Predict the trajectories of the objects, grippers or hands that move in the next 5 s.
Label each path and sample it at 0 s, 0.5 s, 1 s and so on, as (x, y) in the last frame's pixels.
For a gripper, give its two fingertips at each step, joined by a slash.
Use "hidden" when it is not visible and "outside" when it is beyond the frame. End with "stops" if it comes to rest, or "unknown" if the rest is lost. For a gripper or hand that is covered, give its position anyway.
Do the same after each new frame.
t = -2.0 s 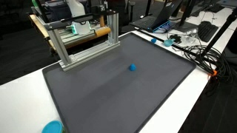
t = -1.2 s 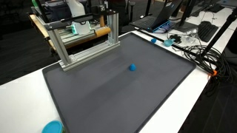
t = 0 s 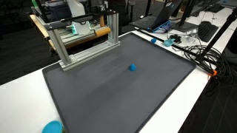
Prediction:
gripper: outside outside (94, 3)/(107, 1) (94, 4)/(108, 3) (95, 5)/(108, 4) (95, 9)/(106, 8) (96, 11)/(104, 9) (97, 11)/(104, 9) (97, 11)/(105, 9) (97, 11)/(104, 10) (96, 10)/(106, 8)

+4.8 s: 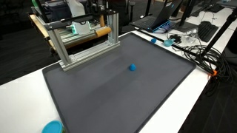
gripper: (97, 11)/(104, 10) (97, 9)/(108, 7) (95, 8)/(108, 7) (96, 10)/(107, 9) (97, 10)/(104, 9) (97, 10)/(104, 9) (97, 10)/(104, 9) (97, 10)/(105, 10) (98, 10)/(104, 9) (99, 9)/(104, 9) (100, 8)/(105, 7)

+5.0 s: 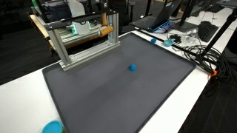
wooden dough roller: (106, 26) (115, 20) (125, 24) (130, 32) (132, 39) (129, 51) (129, 55) (132, 57) stops
gripper: (100, 8)/(105, 7) outside outside (129, 9)/(136, 9) (131, 13)/(139, 13) (126, 34)/(133, 32) (126, 38)/(133, 36) (130, 42)/(136, 40) (131, 38)/(136, 36) (129, 40)/(135, 38) (129, 42)/(135, 40)

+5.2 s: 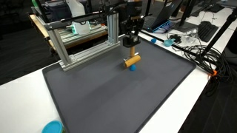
wooden dough roller: (132, 57) (134, 58) (133, 59) (132, 62) (130, 62) stops
gripper: (130, 42)/(136, 39) (132, 41)/(138, 39) (131, 43)/(137, 41) (130, 46)/(136, 44) (128, 46)/(134, 44) (127, 46)/(134, 45) (127, 47)/(133, 45) stops

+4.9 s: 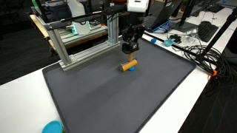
wooden dough roller: (129, 62) (130, 62) (131, 63) (132, 64) (135, 67) (138, 65) (141, 59) (136, 61) (131, 62) stops
gripper: (129, 48)/(135, 46) (129, 48)/(135, 46) (130, 49)/(136, 47) (131, 49)/(137, 47) (133, 51)/(139, 49) (136, 53)/(142, 50) (139, 40)/(145, 37) (134, 45)/(139, 43) (132, 48)/(137, 46) (133, 50)/(138, 48) (131, 50)/(137, 48)

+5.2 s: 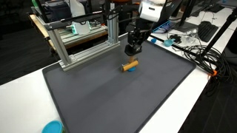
wooden dough roller: (130, 63) (129, 64) (127, 63) (125, 62) (123, 61) (128, 63) (133, 64) (135, 67) (127, 60) (118, 53) (112, 47)
gripper: (131, 50)/(137, 48) (130, 50)/(137, 49) (129, 51)/(136, 49) (125, 51)/(131, 49) (126, 51)/(132, 49) (136, 43)/(141, 41) (133, 50)/(139, 48) (136, 53)/(142, 51) (143, 48)/(149, 45) (127, 30)/(131, 28) (118, 33)/(121, 31)

